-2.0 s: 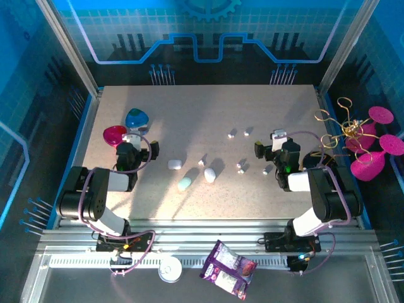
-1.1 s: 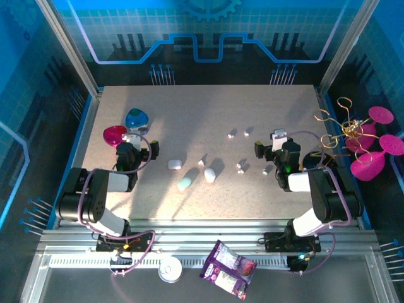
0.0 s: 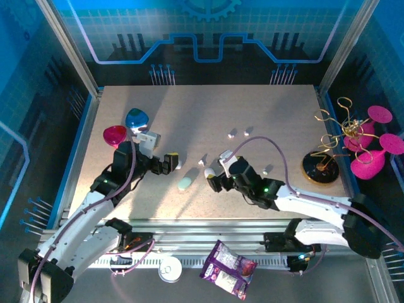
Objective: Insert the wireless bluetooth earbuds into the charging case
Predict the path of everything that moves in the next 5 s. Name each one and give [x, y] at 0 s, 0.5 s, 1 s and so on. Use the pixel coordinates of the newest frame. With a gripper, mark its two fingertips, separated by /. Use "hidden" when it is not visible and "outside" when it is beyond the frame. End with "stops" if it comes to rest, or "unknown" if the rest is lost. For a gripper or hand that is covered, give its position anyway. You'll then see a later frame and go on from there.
robot's left gripper: [156, 147]/[176, 155] [156, 149]/[176, 156] [155, 150]/[175, 157] [156, 151]/[176, 158] [155, 152]/[175, 159] [155, 153]/[175, 159] [157, 153]/[177, 159] [158, 153]/[178, 159] [158, 153]/[178, 159] [158, 153]/[178, 160] [164, 153]/[182, 163]
robot's right gripper: [212, 175]/[231, 162] [206, 178]/[222, 169] [204, 172]/[220, 166] [205, 177]/[213, 172] [201, 184]/[208, 174] [206, 173]/[216, 166] [220, 174]/[232, 168] [210, 182]/[224, 170] [210, 186]/[219, 175] [213, 185]/[219, 179] [214, 179]/[218, 174]

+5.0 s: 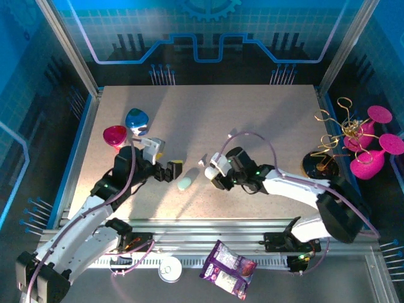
white earbud charging case: [212, 174] [217, 155] [215, 160] [213, 160] [213, 160] [213, 161] [213, 162] [213, 162] [218, 156] [221, 151] [221, 151]
robot's left gripper: [164, 153]/[182, 162] [197, 154]/[204, 174] [210, 154]/[210, 173] [212, 157]/[211, 169] [213, 159]/[212, 170] [213, 161]/[212, 169] [213, 162]/[213, 169] [213, 162]/[212, 170] [218, 152]/[218, 160] stops
robot's right gripper: [214, 180]/[218, 174] [219, 163]/[221, 157] [218, 168]/[219, 161] [217, 168]/[218, 161] [217, 169]/[217, 163] [217, 171]/[218, 161] [219, 168]/[222, 155] [223, 156]/[229, 142] [231, 148]/[240, 129] [230, 160]/[235, 139] [227, 156]/[233, 139]

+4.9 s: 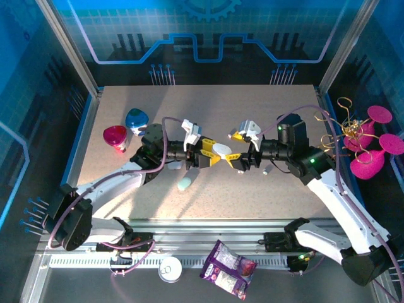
robot's right gripper: [227, 156]/[233, 139] [229, 146]/[236, 133] [229, 149]/[232, 140] [230, 146]/[231, 144] [232, 142]/[232, 141] [232, 138]/[233, 137] [230, 142]/[230, 142] [229, 142]/[229, 142] [229, 142]/[229, 142] [228, 144]/[231, 139] [230, 138]/[238, 122]

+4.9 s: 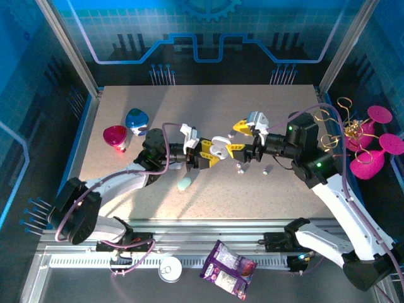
white earbud charging case: [220, 148] [213, 142] [207, 137] [206, 141] [205, 143] [205, 143] [205, 144] [205, 145] [205, 145] [205, 145] [203, 148]
robot's left gripper: [219, 150]/[219, 158] [209, 139]/[209, 145] [208, 139]/[209, 146] [207, 143]/[207, 150] [206, 145]/[206, 152] [206, 145]/[206, 152] [205, 145]/[206, 152] [205, 146]/[205, 153] [205, 146]/[205, 153] [205, 146]/[205, 153] [204, 149]/[204, 157]
robot's right gripper: [228, 145]/[234, 129] [237, 117]/[249, 111] [236, 130]/[249, 129] [230, 133]/[240, 131] [227, 133]/[232, 130] [226, 135]/[230, 133] [227, 136]/[229, 134] [226, 137]/[230, 134] [226, 138]/[229, 136] [229, 142]/[230, 141] [224, 161]/[227, 160]

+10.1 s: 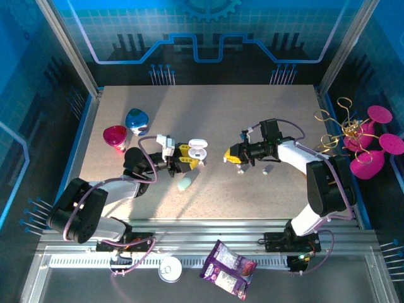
white earbud charging case: [198, 150] [198, 150] [199, 147] [202, 145] [206, 143] stops
white wireless earbud: [225, 159] [225, 159] [224, 156] [215, 150] [207, 145] stops
robot's left gripper: [198, 151]/[199, 158] [198, 151]/[199, 158] [199, 148]/[200, 154] [204, 144]/[207, 151] [206, 145]/[208, 151] [207, 141]/[210, 147] stops
robot's right gripper: [226, 156]/[227, 158] [226, 157]/[226, 158] [227, 151]/[227, 152] [218, 146]/[218, 147] [210, 140]/[210, 140] [208, 142]/[208, 142] [205, 142]/[205, 142] [206, 139]/[206, 139] [206, 140]/[207, 140] [206, 140]/[209, 142] [207, 140]/[211, 143]

